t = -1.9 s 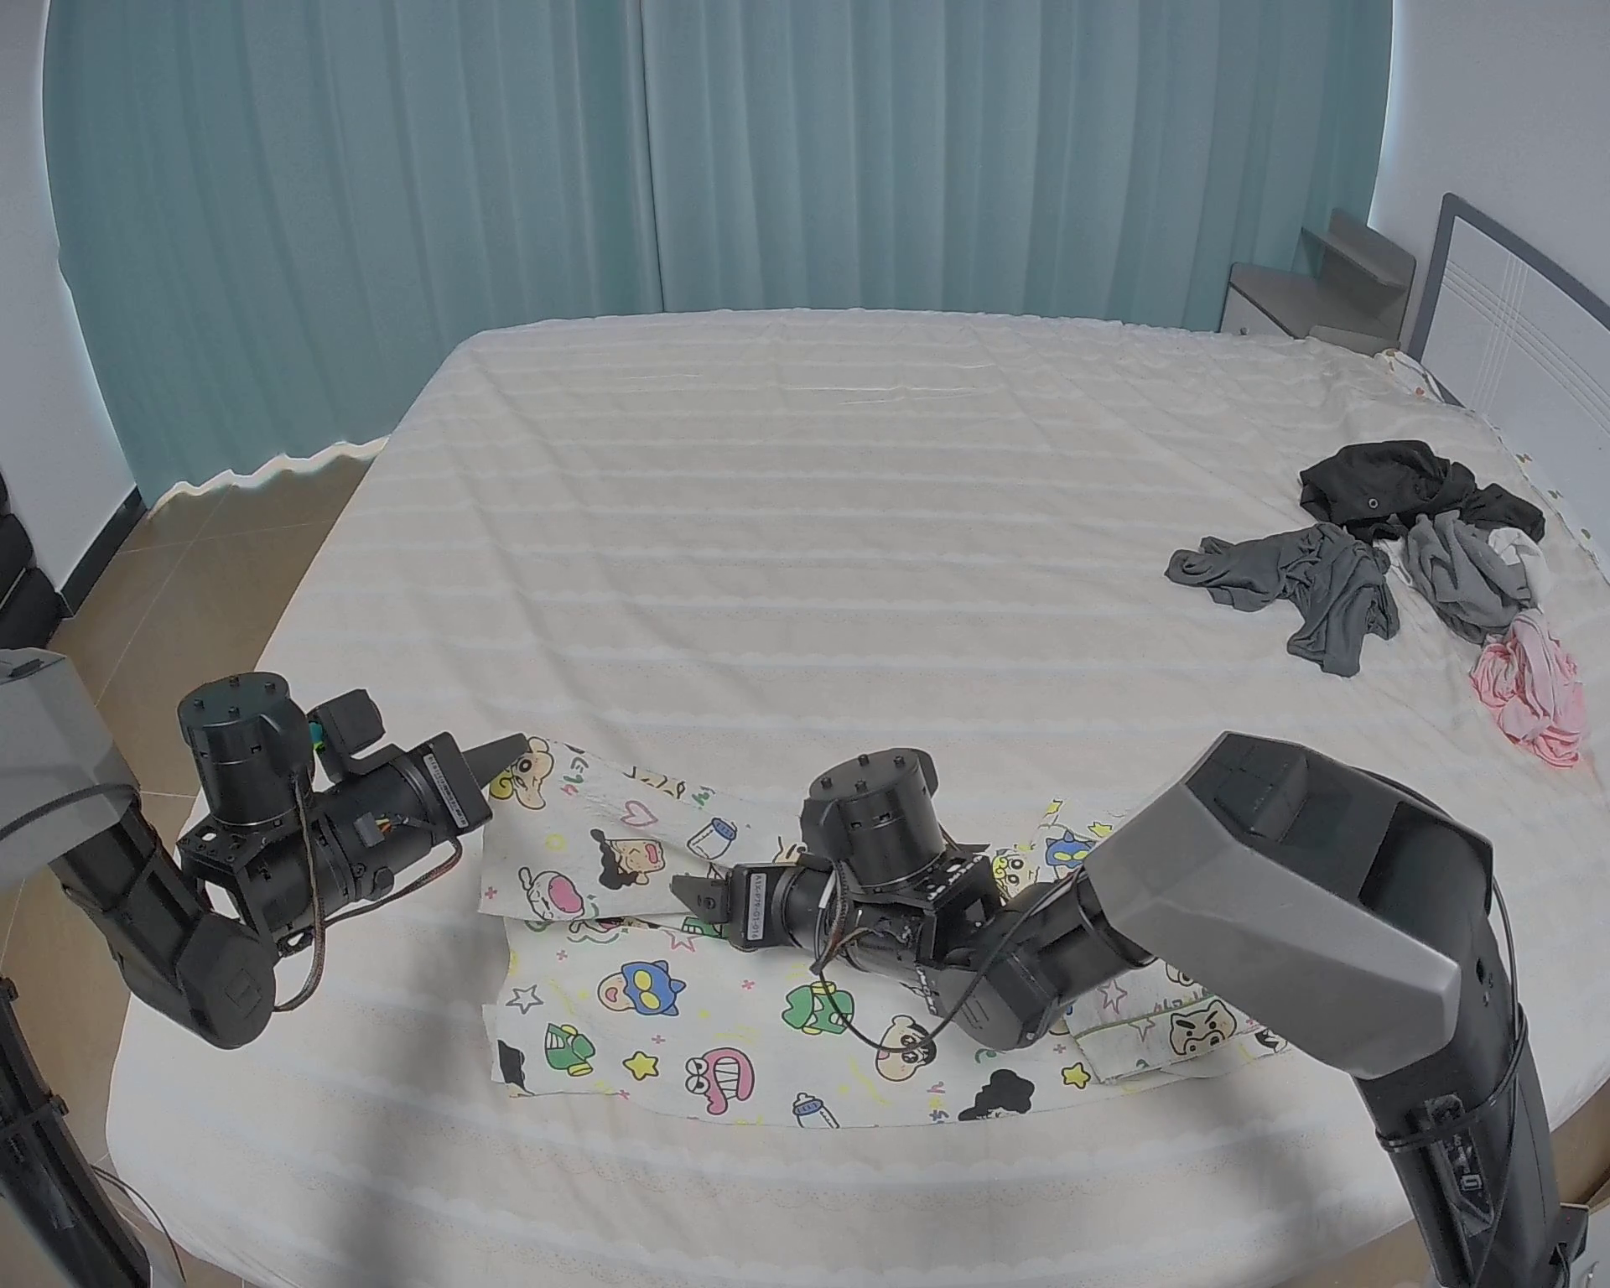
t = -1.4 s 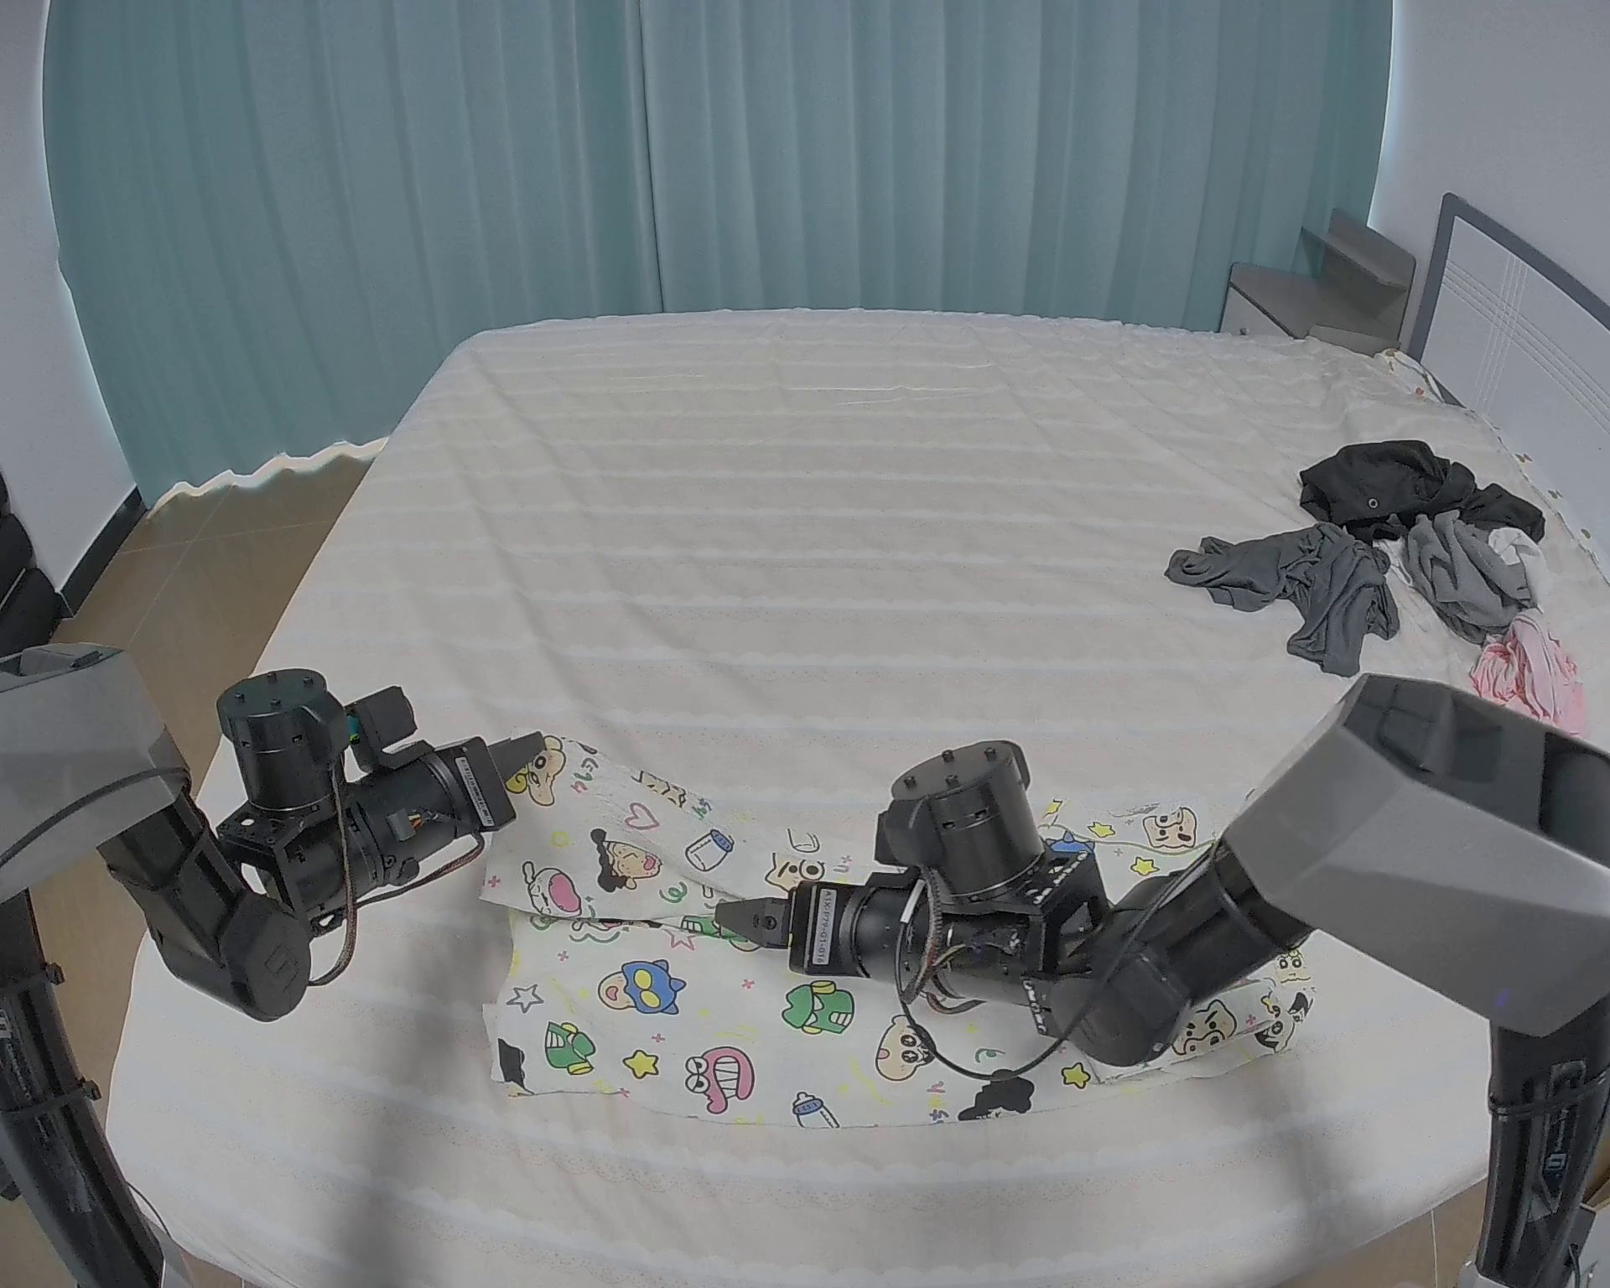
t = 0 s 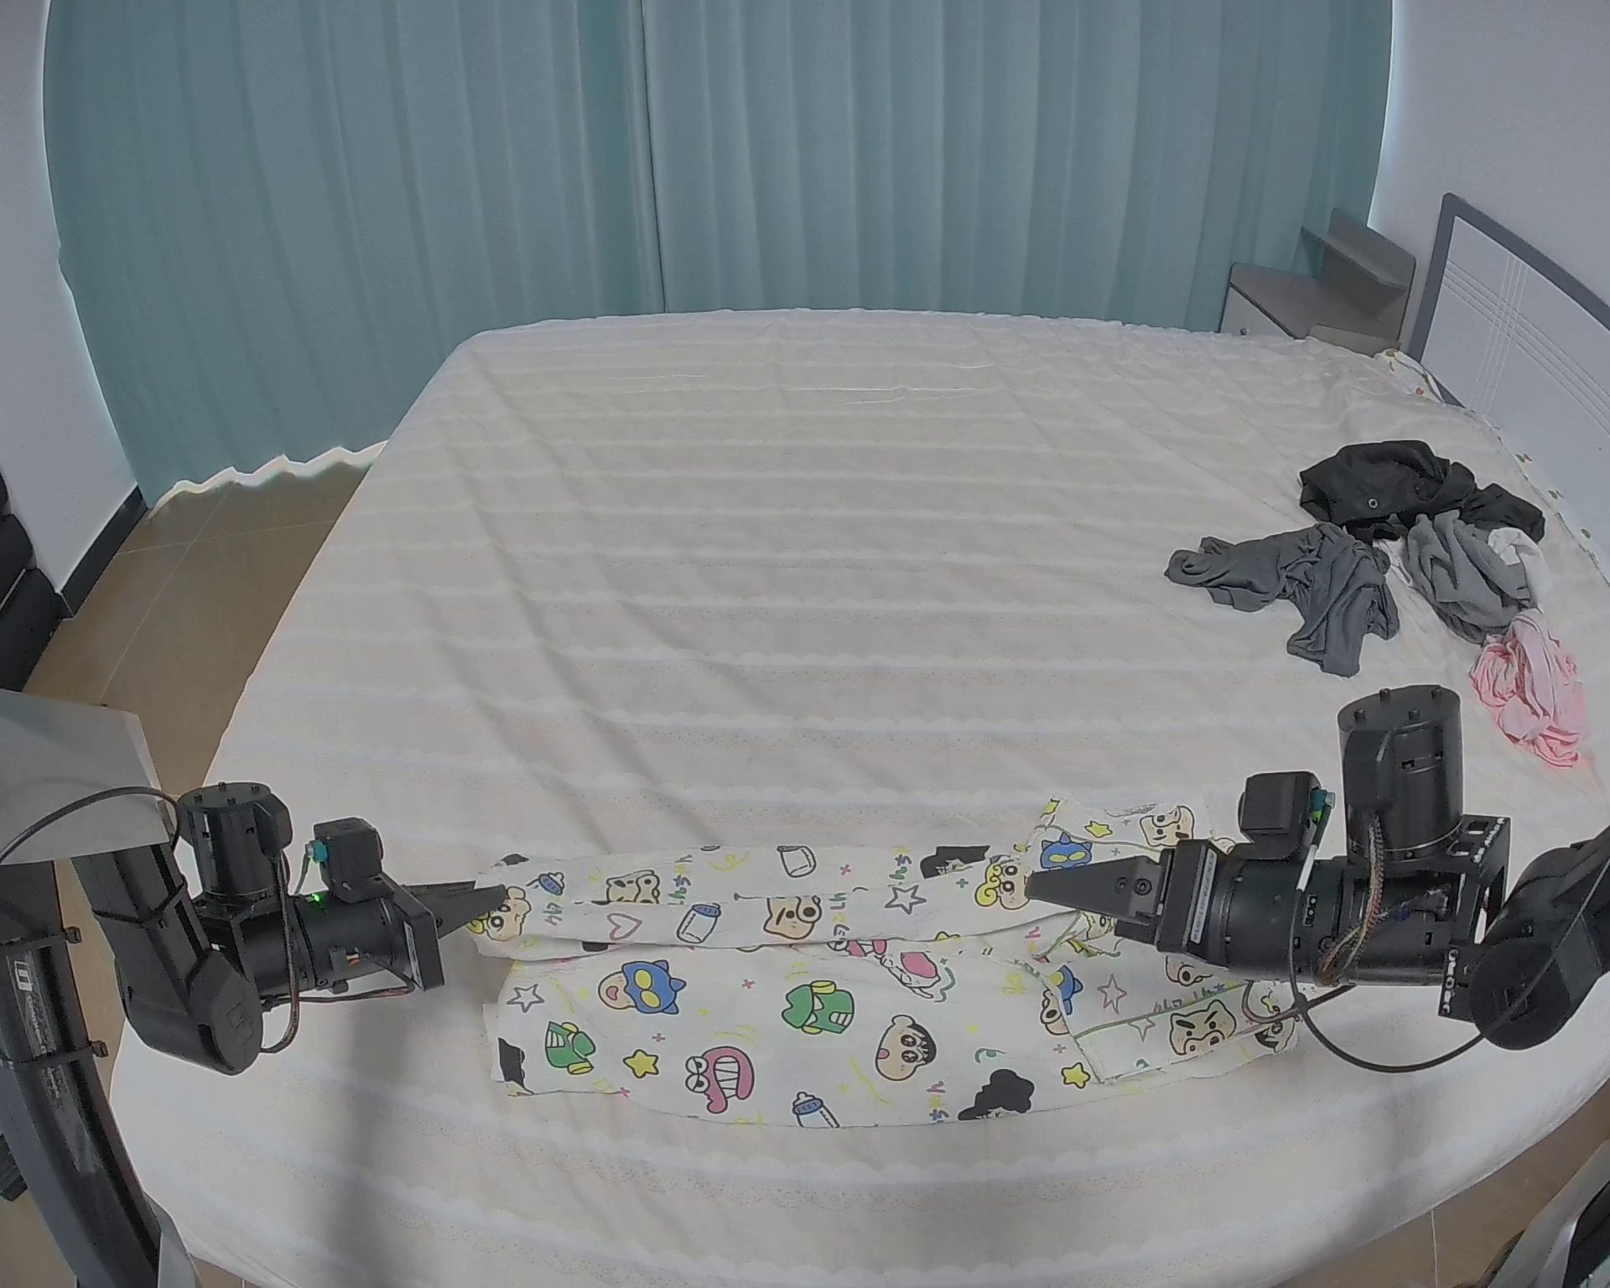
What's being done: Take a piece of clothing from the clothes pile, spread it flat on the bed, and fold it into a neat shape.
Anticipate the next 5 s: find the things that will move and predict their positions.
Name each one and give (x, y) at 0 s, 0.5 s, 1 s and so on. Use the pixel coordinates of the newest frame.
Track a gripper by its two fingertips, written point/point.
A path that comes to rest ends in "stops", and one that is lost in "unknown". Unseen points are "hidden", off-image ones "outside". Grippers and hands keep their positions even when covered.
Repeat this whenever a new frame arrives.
robot's left gripper: (488, 882)/(492, 884) (501, 965)/(504, 968) (476, 959)/(543, 1007) (441, 933)/(504, 934) (416, 954)/(461, 912) (411, 958)/(456, 914) (411, 984)/(456, 940) (407, 988)/(455, 943) (421, 937)/(479, 898) (506, 956)/(587, 938) (519, 967)/(604, 960)
robot's right gripper: (1030, 869)/(1116, 909) (1090, 890)/(1166, 933) (1156, 856)/(1227, 904) (1177, 832)/(1248, 881) (1127, 862)/(1202, 908) (1152, 868)/(1163, 875) (1194, 884)/(1198, 886) (1201, 879)/(1238, 908) (1249, 860)/(1300, 935) (1310, 848)/(1341, 933) (1319, 834)/(1346, 923)

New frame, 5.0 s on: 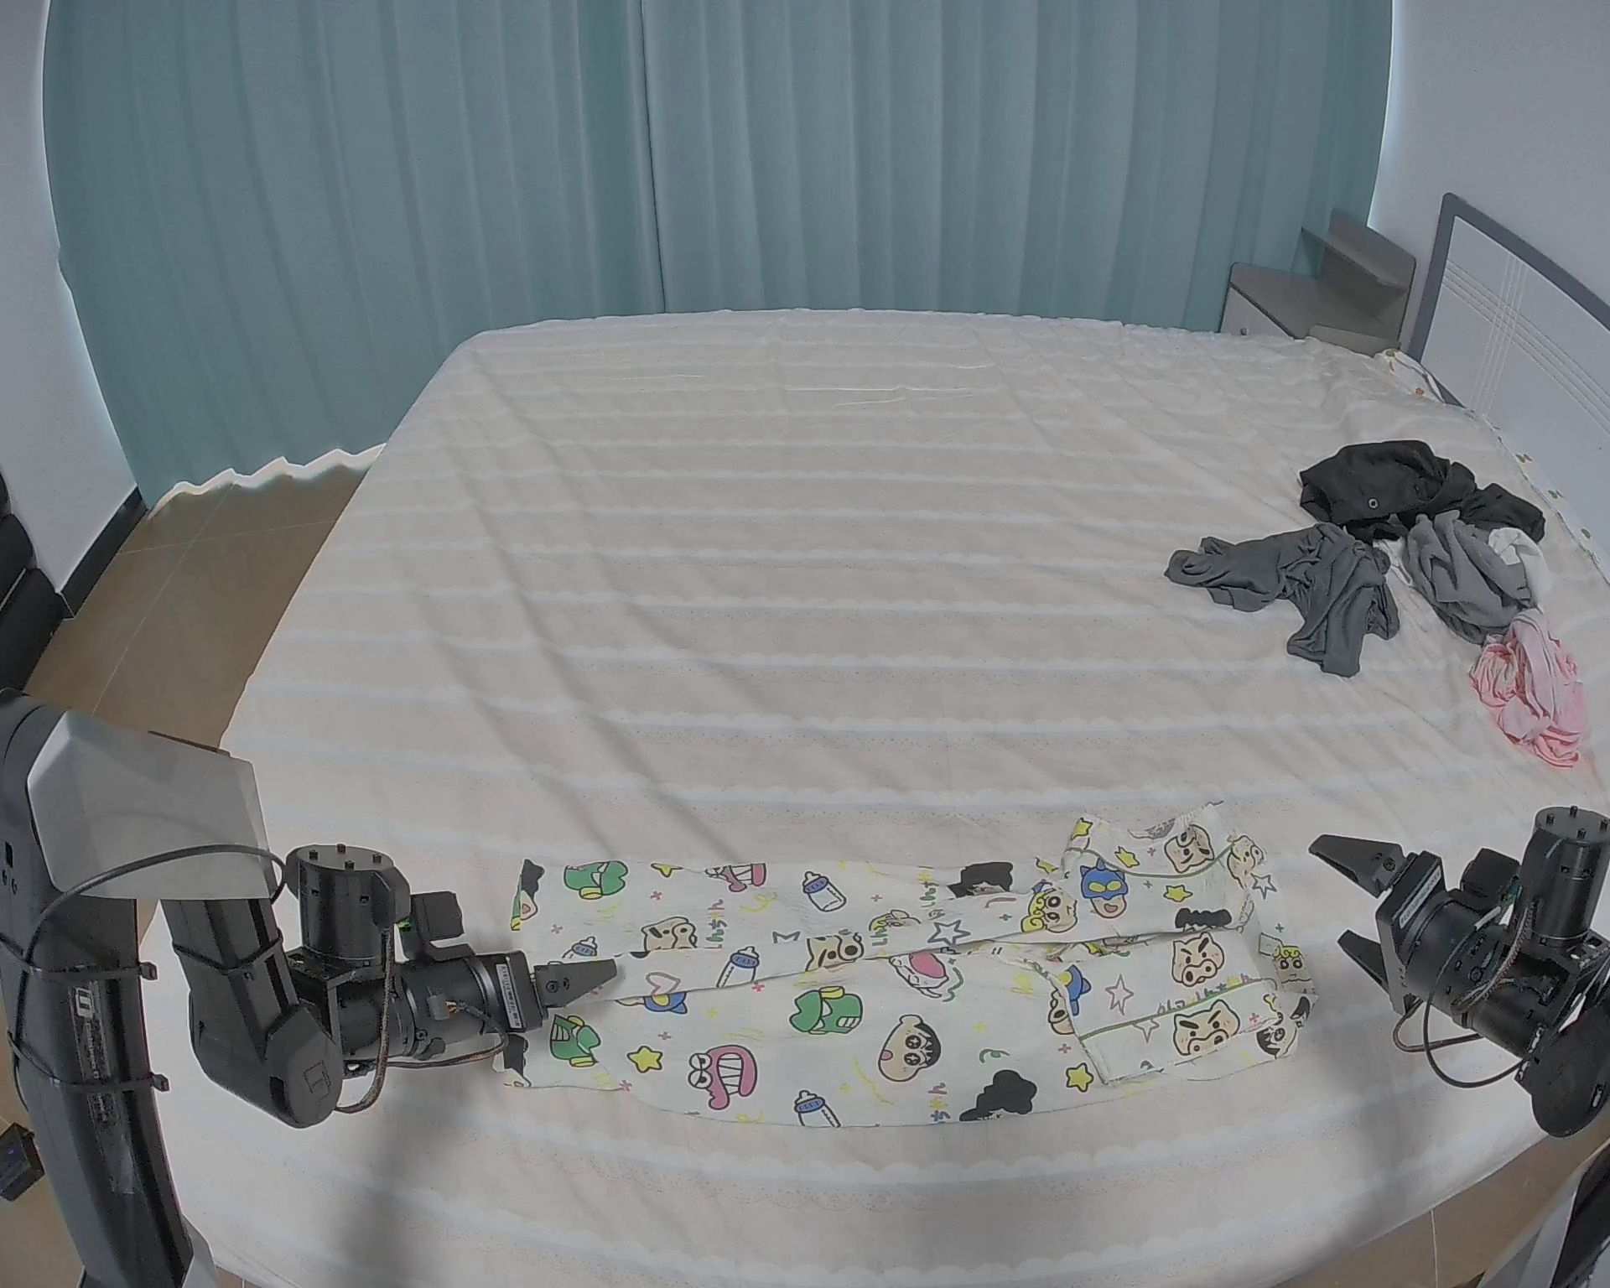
white cartoon-print garment: (913, 974) (913, 974) (913, 974) (912, 975) (886, 975) (825, 971) (689, 963) (654, 966) (720, 969) (753, 971) (781, 974)
robot's left gripper: (519, 967)/(604, 960) (505, 962)/(592, 958) (503, 952)/(592, 953) (563, 973)/(590, 974) (528, 972)/(533, 972) (421, 926)/(426, 925) (262, 874)/(265, 872) (271, 862)/(275, 859) (534, 844)/(541, 843) (823, 880)/(832, 879) (804, 899)/(935, 872)

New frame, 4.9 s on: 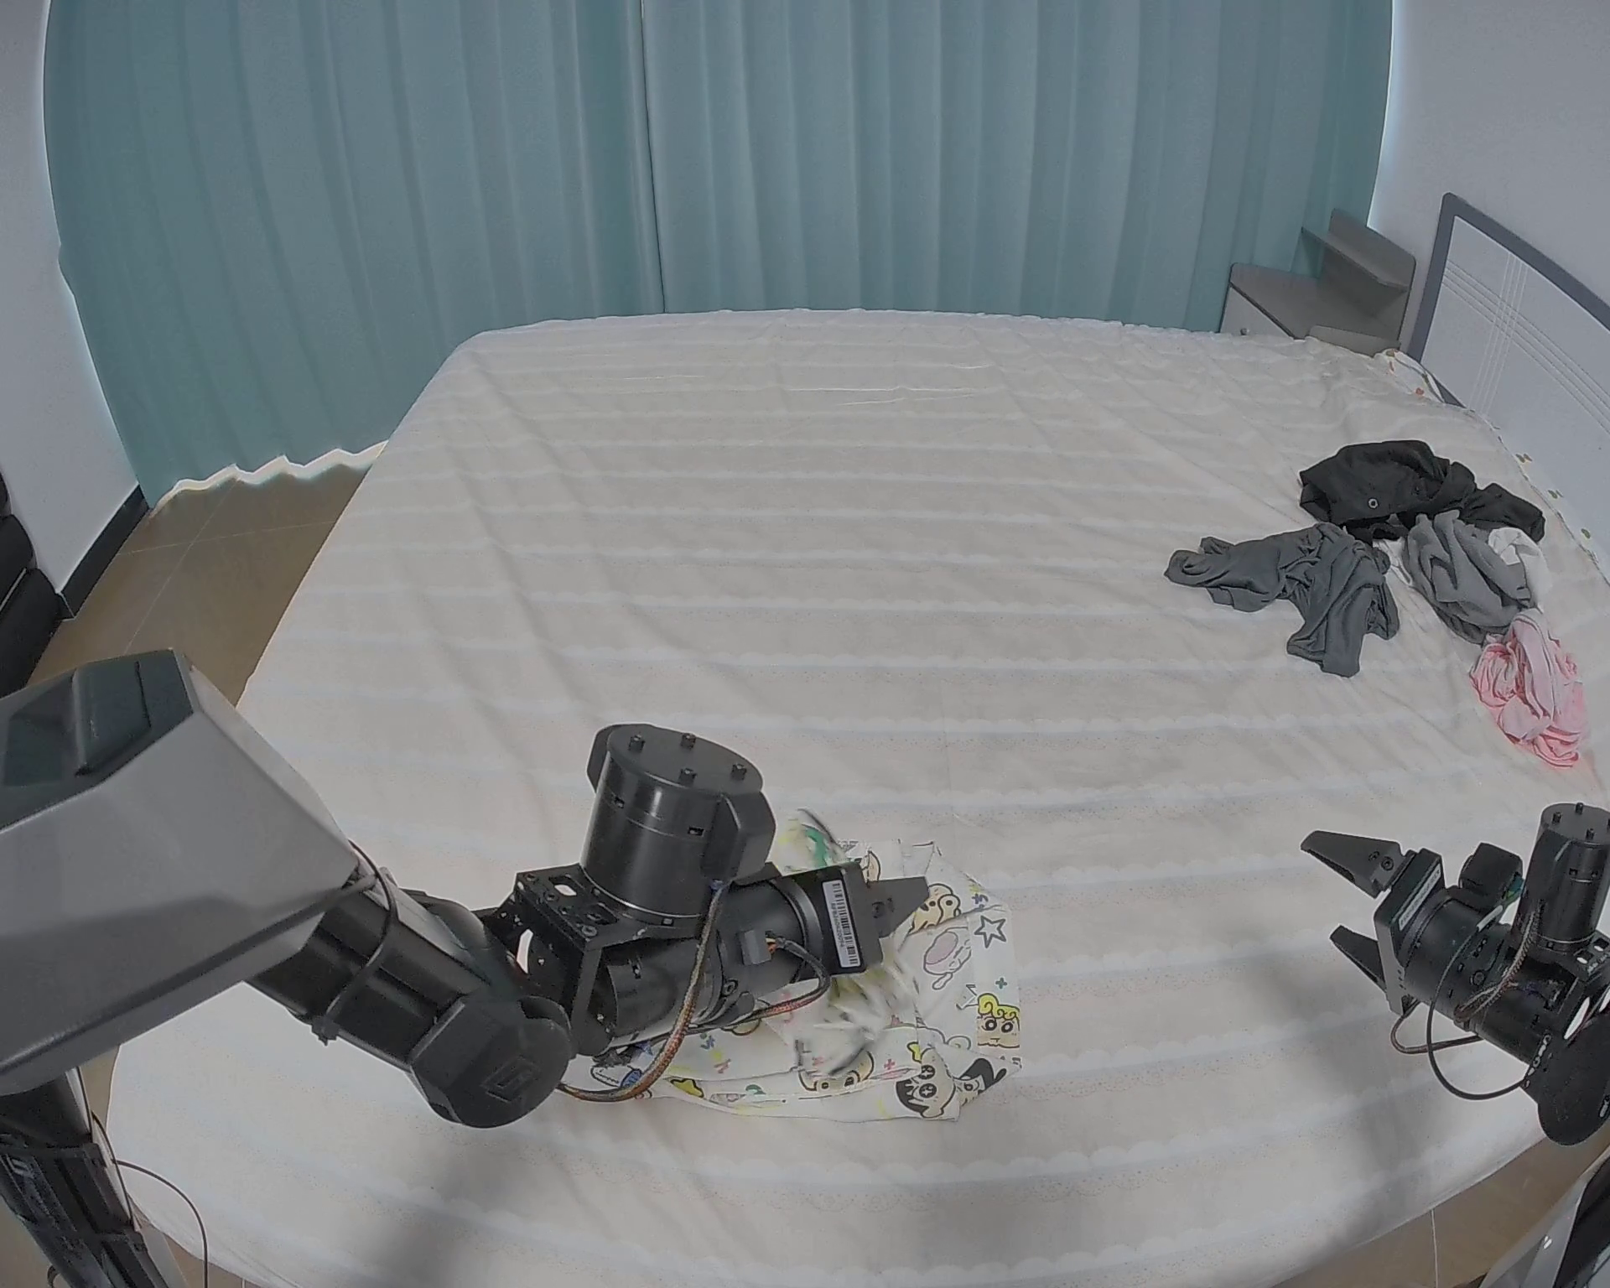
white cartoon-print garment: (780, 974) (784, 976) (785, 976) (782, 937) (782, 923) stops
robot's left gripper: (812, 897)/(913, 876) (759, 878)/(891, 838) (572, 967)/(673, 903) (476, 994)/(553, 918) (480, 1017)/(555, 944) (482, 1023)/(558, 950) stops
robot's right gripper: (1312, 830)/(1338, 919) (1308, 835)/(1335, 924) (1251, 873)/(1287, 953) (1087, 891)/(1153, 953) (945, 901)/(1032, 958) (865, 932)/(962, 980) (832, 953)/(931, 992) (875, 979)/(891, 984) (952, 984)/(957, 986) (947, 973)/(991, 982) (952, 832)/(1039, 871)

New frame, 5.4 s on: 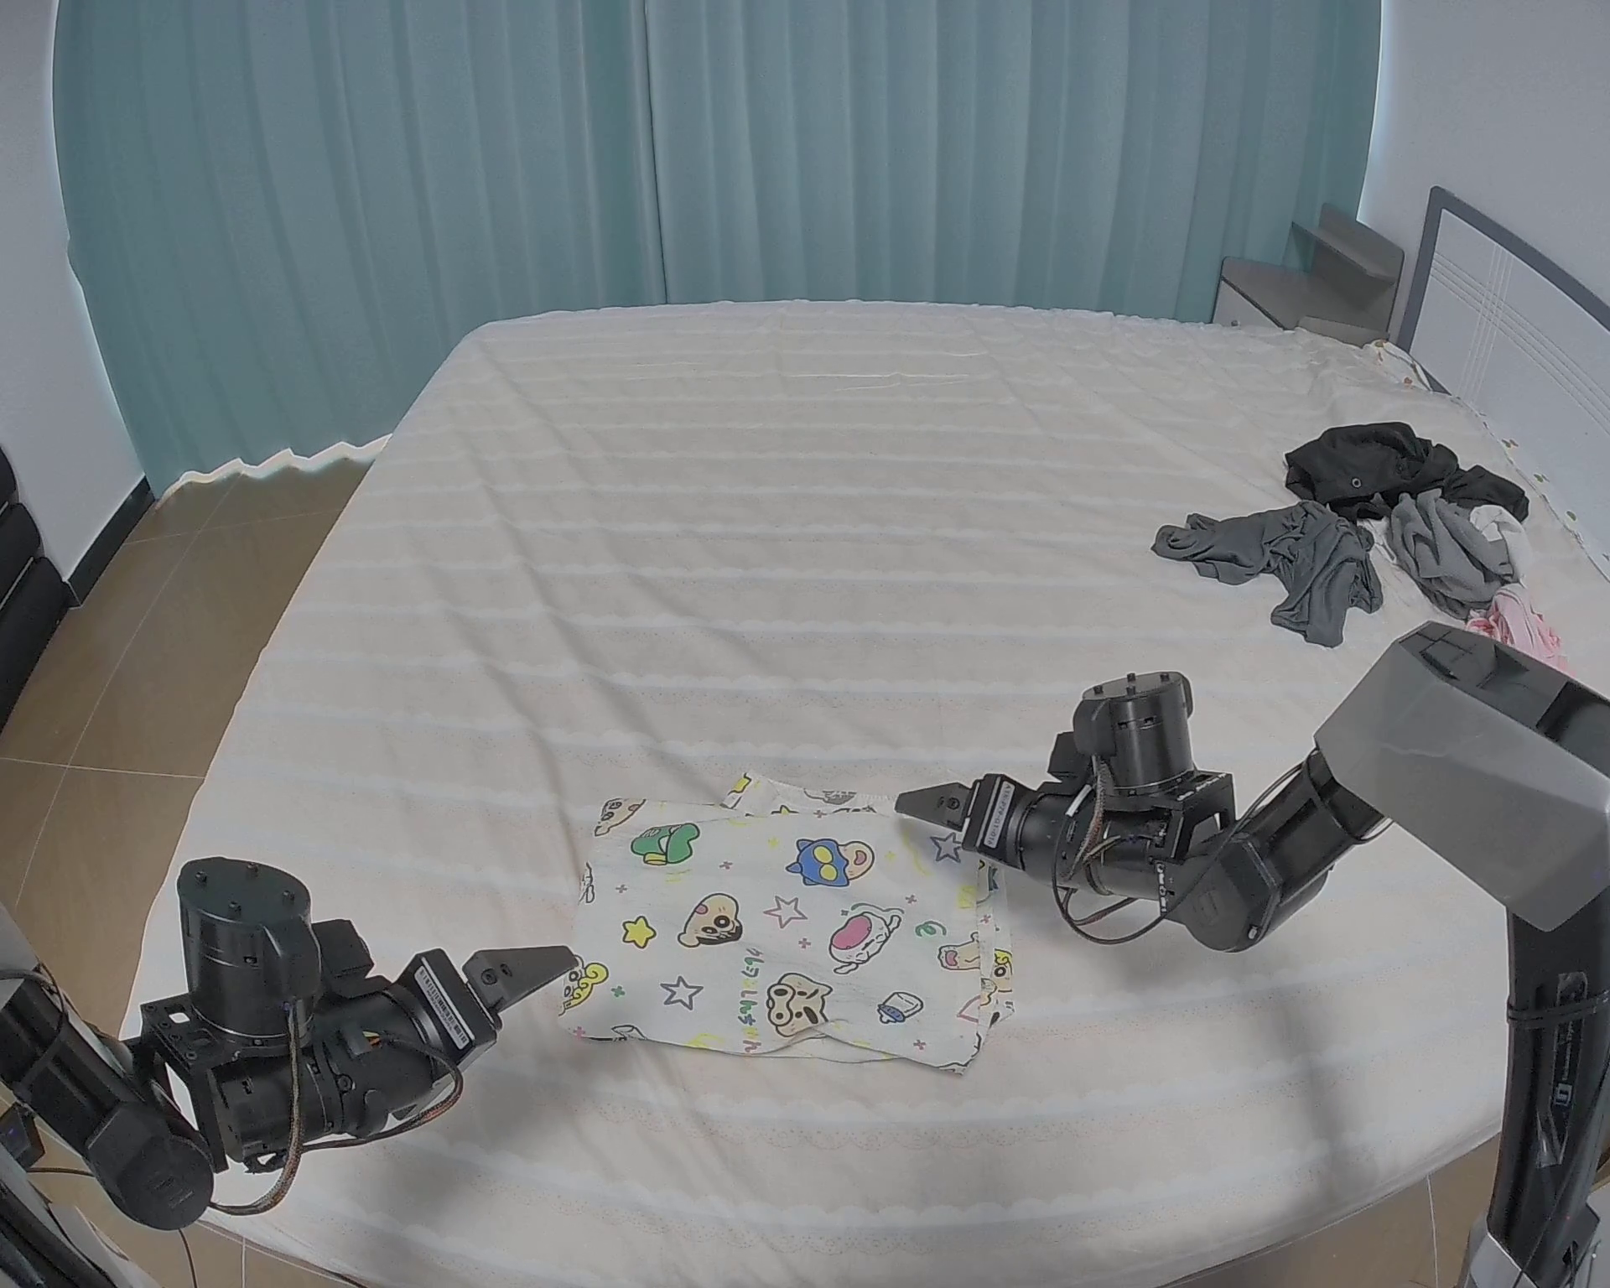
white cartoon-print garment: (790, 921) (790, 921) (791, 919) (792, 918) (792, 918) (792, 918) (791, 917) (794, 913) (816, 900) (843, 884) (870, 878)
robot's left gripper: (488, 1032)/(563, 956) (491, 1036)/(566, 961) (491, 1037)/(566, 961) (492, 1023)/(567, 947) (540, 914)/(626, 873) (588, 904)/(668, 870) (647, 904)/(675, 890) (663, 892)/(669, 889) (673, 859)/(679, 855) (715, 827)/(721, 823) (745, 826)/(752, 821)
robot's right gripper: (901, 791)/(989, 832) (923, 815)/(941, 823) (961, 782)/(965, 784) (948, 774)/(1017, 810) (949, 855)/(1039, 891) (909, 907)/(1002, 933) (864, 899)/(955, 926) (900, 896)/(906, 898) (916, 851)/(923, 854) (942, 838)/(948, 842) (973, 818)/(979, 822)

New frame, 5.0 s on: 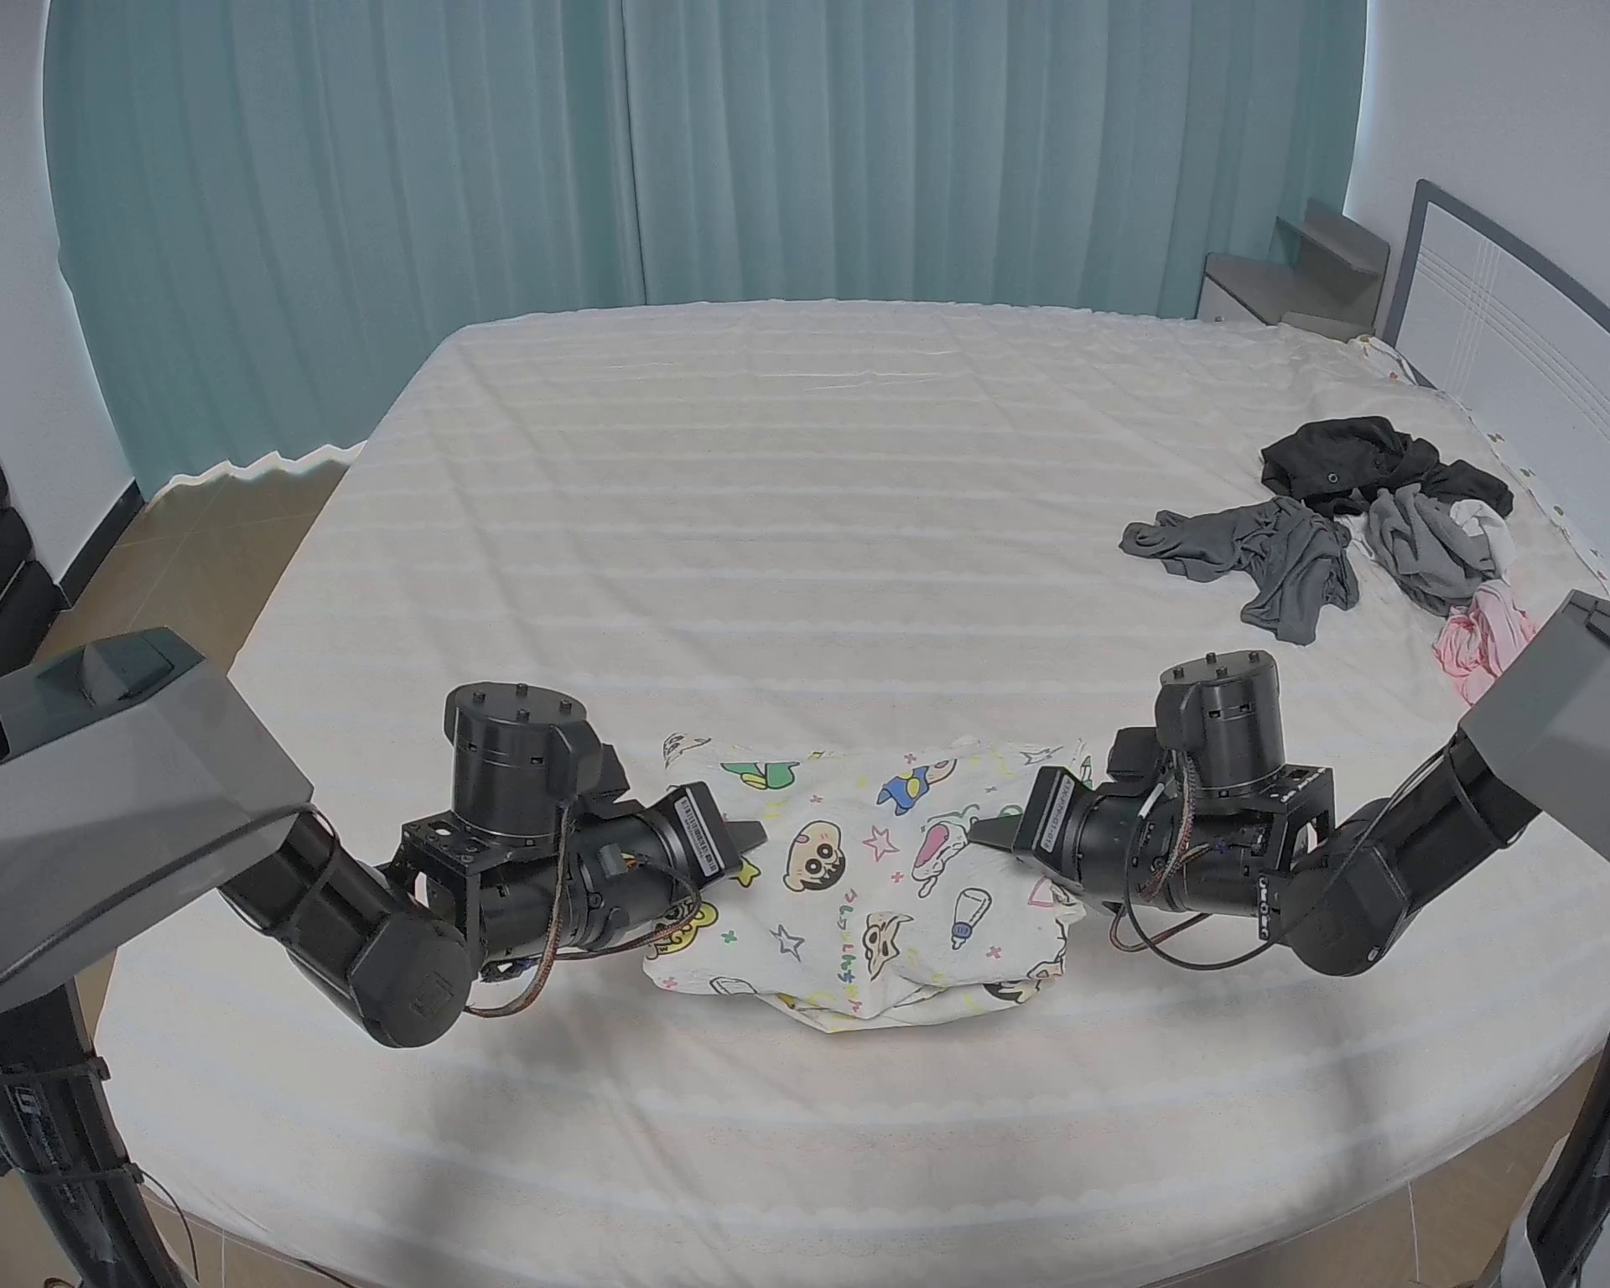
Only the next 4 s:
white cartoon-print garment: (870, 878) (896, 886) (897, 925) (891, 958) (885, 973) stops
robot's left gripper: (745, 826)/(752, 821) (779, 841)/(786, 837) (779, 869)/(786, 865) (762, 926)/(769, 922) (708, 973)/(796, 932) (638, 928)/(746, 872) (435, 816)/(563, 747) (59, 858)/(126, 788) (83, 1070)/(169, 1110)
robot's right gripper: (973, 818)/(979, 822) (1015, 819)/(1021, 823) (1016, 858)/(1022, 861) (1012, 919)/(1018, 923) (967, 943)/(1043, 973) (1070, 873)/(1157, 921) (1330, 782)/(1417, 821) (1573, 878)/outside (1524, 1061)/(1604, 1009)

